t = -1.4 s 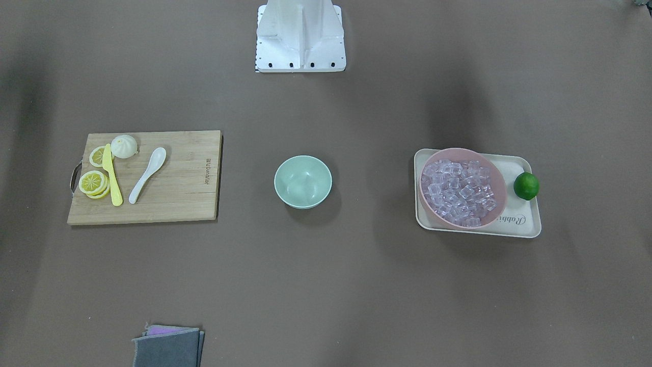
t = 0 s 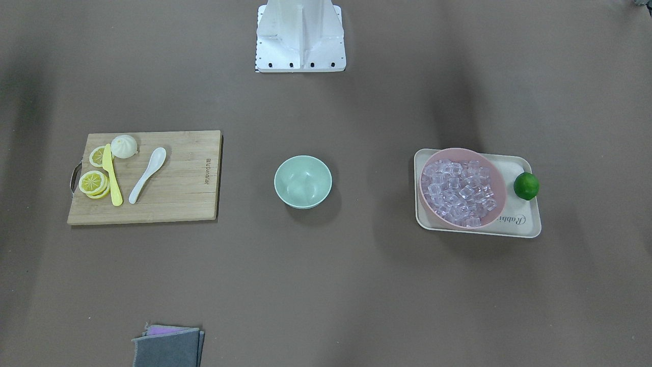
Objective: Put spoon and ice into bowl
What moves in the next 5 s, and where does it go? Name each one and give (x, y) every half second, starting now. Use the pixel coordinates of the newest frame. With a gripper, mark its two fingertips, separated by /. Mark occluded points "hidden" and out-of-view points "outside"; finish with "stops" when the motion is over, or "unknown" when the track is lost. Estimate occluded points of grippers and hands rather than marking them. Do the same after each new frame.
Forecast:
white spoon: (149, 173) (149, 173) (149, 173) (149, 173) (149, 173) (149, 173) (149, 173) (149, 173) (150, 173) (181, 176) (216, 179)
robot's left gripper: outside outside outside outside outside outside/(630, 131) (616, 149)/(582, 147) (606, 152)/(572, 150) (606, 152)/(572, 150) (602, 152)/(569, 151) (559, 163)/(524, 164)
robot's right gripper: outside outside outside outside (69, 168)/(32, 173) (137, 172)/(107, 173) (154, 172)/(131, 173) (158, 177)/(138, 177) (156, 180)/(142, 180) (151, 182)/(148, 182) (190, 189)/(188, 189)

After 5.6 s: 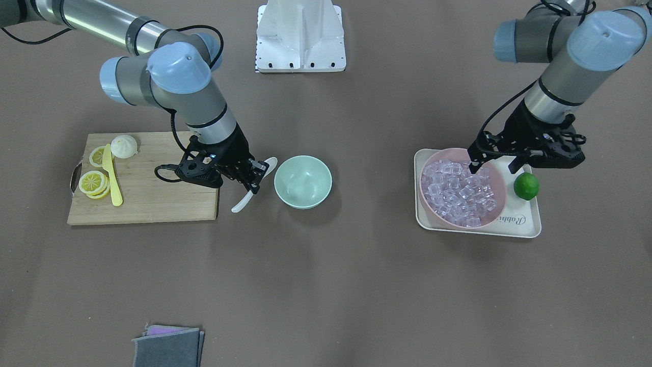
white spoon: (256, 182) (276, 182) (291, 183) (294, 188) stops
robot's left gripper: (509, 171)/(472, 171) (489, 172)/(453, 169) (482, 174)/(447, 171) (470, 181)/(438, 178) (467, 184)/(443, 180) (469, 186)/(445, 183) (467, 186)/(446, 183) (467, 185)/(447, 183) (463, 185)/(448, 183) stops
robot's right gripper: (256, 191)/(254, 190) (281, 193)/(279, 192) (292, 189)/(289, 188) (299, 187)/(272, 181) (275, 181)/(242, 174) (242, 175)/(208, 169) (205, 173)/(172, 168) (156, 165)/(122, 162) (117, 162)/(82, 160) (106, 160)/(72, 158) (83, 161)/(48, 160)

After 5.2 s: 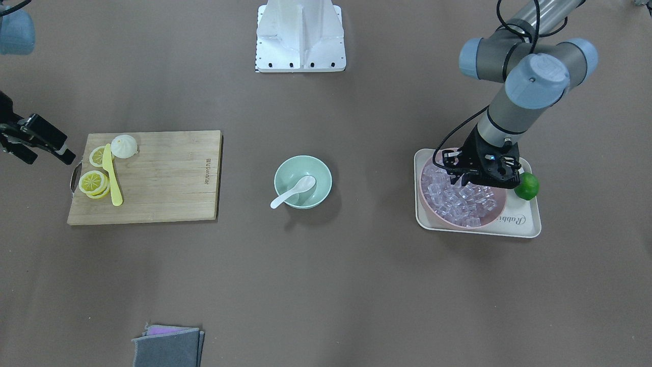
clear ice cube: (457, 182) (405, 181) (352, 180) (310, 180) stops
robot's left gripper: (462, 183)/(454, 182) (446, 178)/(437, 177) (362, 174)/(353, 173) (314, 177)/(305, 177) (323, 177)/(305, 177) (422, 172)/(381, 168) (585, 174)/(536, 164) outside/(636, 145) outside outside outside
robot's right gripper: (71, 161)/(35, 161) (24, 154)/outside outside outside outside outside outside outside outside outside outside

